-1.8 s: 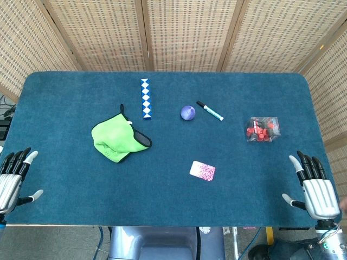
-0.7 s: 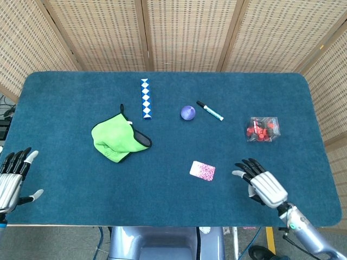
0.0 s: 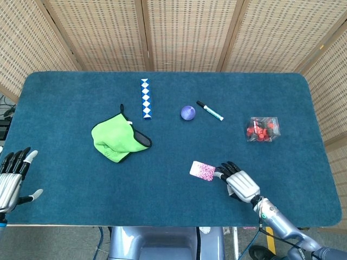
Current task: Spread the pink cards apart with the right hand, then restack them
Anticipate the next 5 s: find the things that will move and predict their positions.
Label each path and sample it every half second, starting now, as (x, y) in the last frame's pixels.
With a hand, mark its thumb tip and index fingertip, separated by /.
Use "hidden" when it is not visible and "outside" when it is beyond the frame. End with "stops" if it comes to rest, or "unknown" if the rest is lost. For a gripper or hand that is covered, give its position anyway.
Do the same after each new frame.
pink patterned card: (202, 171) (203, 169) (207, 165) (222, 154) stops
pink patterned card: hidden hidden (203, 170) (203, 170) (203, 169) (211, 173) (223, 179) (227, 181) stops
right robot hand: (229, 193)/(214, 174) (225, 195)/(209, 175) (224, 193)/(209, 172) (236, 182)/(222, 160) (222, 189)/(207, 168) (224, 195)/(208, 175) (237, 202)/(219, 181) (235, 195)/(222, 168) (221, 187)/(214, 160) (210, 183)/(206, 160) (208, 181)/(204, 160)

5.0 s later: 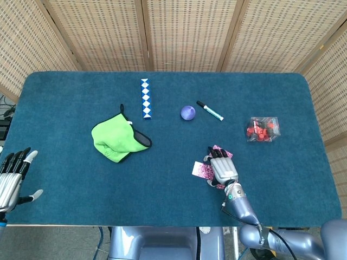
pink patterned card: (203, 171) (203, 171) (203, 171) (203, 171) (203, 171) (203, 170) (203, 169) (203, 168) (208, 159) (216, 154) (222, 154)
right robot hand: (208, 181)/(204, 160) (207, 181)/(204, 160) (207, 180)/(204, 161) (207, 180)/(203, 162) (206, 180)/(202, 162) (206, 179)/(202, 162) (206, 178)/(203, 162) (205, 177)/(203, 161) (211, 168)/(209, 153) (219, 162)/(217, 147) (224, 162)/(223, 147)

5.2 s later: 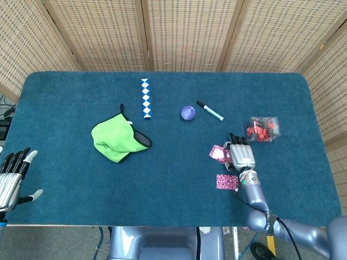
right robot hand: (225, 162)/(224, 148) (225, 163)/(225, 148) (225, 163)/(225, 146) (223, 166)/(222, 145) (227, 183)/(224, 164) (229, 191)/(225, 174) (229, 191)/(224, 175) (228, 191)/(223, 171) (228, 191)/(224, 173) stops

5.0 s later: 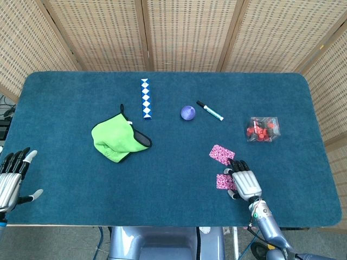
pink patterned card: (227, 181) (227, 181) (227, 181) (227, 181) (228, 181) (226, 176) (223, 160) (224, 151) (224, 153) stops
right robot hand: (228, 190)/(224, 173) (228, 190)/(225, 174) (228, 190)/(225, 174) (228, 190)/(225, 174) (229, 189)/(226, 174) (227, 184)/(225, 168) (223, 168)/(224, 152) (223, 159)/(224, 144) (223, 161)/(225, 146) stops

